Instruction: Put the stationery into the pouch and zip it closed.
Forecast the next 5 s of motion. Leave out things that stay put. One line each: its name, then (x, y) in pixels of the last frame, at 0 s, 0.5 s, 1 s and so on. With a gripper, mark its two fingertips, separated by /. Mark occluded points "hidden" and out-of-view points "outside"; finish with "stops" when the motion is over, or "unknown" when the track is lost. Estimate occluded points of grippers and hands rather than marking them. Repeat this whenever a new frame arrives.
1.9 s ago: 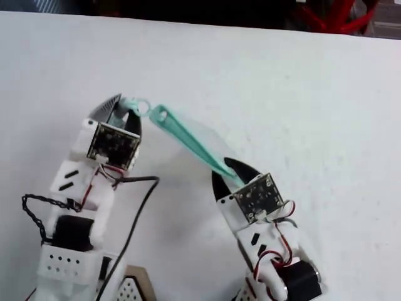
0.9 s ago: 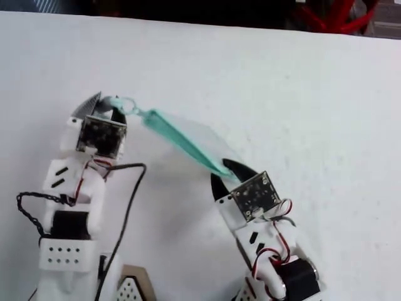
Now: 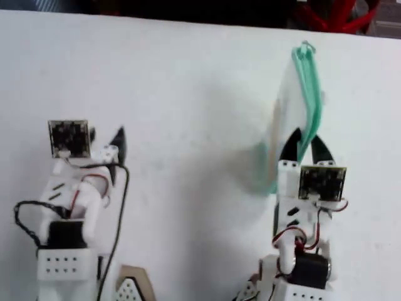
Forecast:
translucent pouch with teal trim: (292, 119) (311, 113) (307, 111) (304, 109) (283, 128) (249, 161) (244, 175) (244, 176) (244, 176) (244, 176) (212, 174)
left gripper: (93, 128)/(123, 126) (100, 140)/(128, 138) (102, 140)/(129, 138) (104, 140)/(131, 139) (105, 143)/(132, 142) (105, 147)/(132, 147) (104, 147)/(129, 146) (104, 144)/(118, 142) (104, 144)/(113, 143) (105, 144)/(108, 144) (105, 144)/(108, 144)
right gripper: (299, 128)/(314, 132) (318, 96)/(330, 98) (314, 97)/(325, 99) (309, 99)/(320, 100) (276, 127)/(288, 122) (224, 173)/(239, 159) (232, 175)/(247, 161) (294, 151)/(308, 140) (301, 160)/(309, 153) (307, 168)/(310, 166) (275, 169)/(278, 167)

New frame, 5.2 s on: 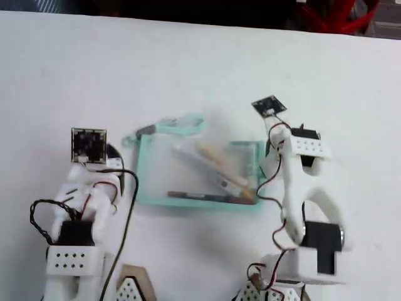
left gripper: (105, 144)/(108, 144) (115, 147)/(118, 146) (81, 121)/(85, 121) (50, 149)/(54, 149) (77, 141)/(81, 141) (100, 156)/(104, 156) (109, 180)/(112, 180) (113, 198)/(117, 199) (111, 200)/(115, 201) stops
right gripper: (263, 169)/(266, 167) (258, 174)/(261, 171) (269, 147)/(273, 145) (291, 142)/(295, 142) (299, 180)/(304, 180) (279, 149)/(283, 149) (265, 181)/(269, 180) (261, 203)/(265, 202) (269, 206)/(273, 206) (273, 206)/(277, 206) (275, 207)/(278, 206)

